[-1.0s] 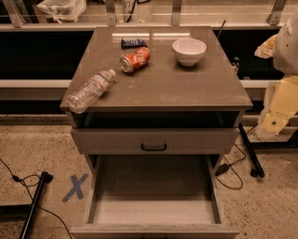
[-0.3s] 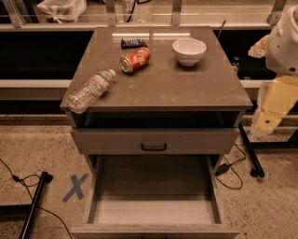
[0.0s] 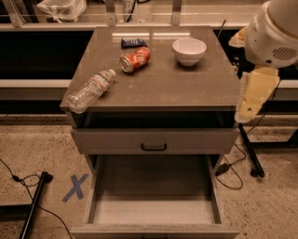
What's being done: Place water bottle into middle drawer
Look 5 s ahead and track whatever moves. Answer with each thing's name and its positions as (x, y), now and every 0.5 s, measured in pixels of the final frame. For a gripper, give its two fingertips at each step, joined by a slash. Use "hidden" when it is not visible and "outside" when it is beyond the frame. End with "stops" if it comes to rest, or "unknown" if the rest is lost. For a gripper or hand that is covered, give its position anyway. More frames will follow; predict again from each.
clear plastic water bottle: (90, 91) (90, 91) (90, 91) (90, 91) (90, 91) (90, 91) (90, 91) (90, 91) (91, 91) (97, 88) (101, 80)
robot gripper with yellow fingers: (230, 44)/(239, 121) (193, 22)/(212, 97) (164, 15)/(195, 84) (137, 16)/(183, 77) (124, 18)/(177, 72) (109, 44)/(166, 77) (95, 61)/(153, 85) (83, 73)/(138, 93) (77, 85)/(121, 99) (85, 89)/(109, 98) (88, 82)/(110, 92)

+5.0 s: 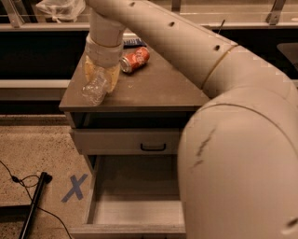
clear plastic water bottle: (101, 80) (122, 76) (144, 87) (158, 91) (163, 109) (163, 135) (165, 153) (168, 167) (165, 174) (159, 186) (157, 192)
robot gripper with yellow fingers: (88, 82)/(110, 92) (108, 75)/(131, 91) (131, 82)/(152, 102) (143, 85)/(163, 105) (148, 101)/(166, 122) (150, 125)/(167, 146) (154, 142)/(167, 164) (158, 156)/(168, 179) (156, 164)/(165, 187) (153, 177)/(160, 198) (152, 184)/(157, 203)

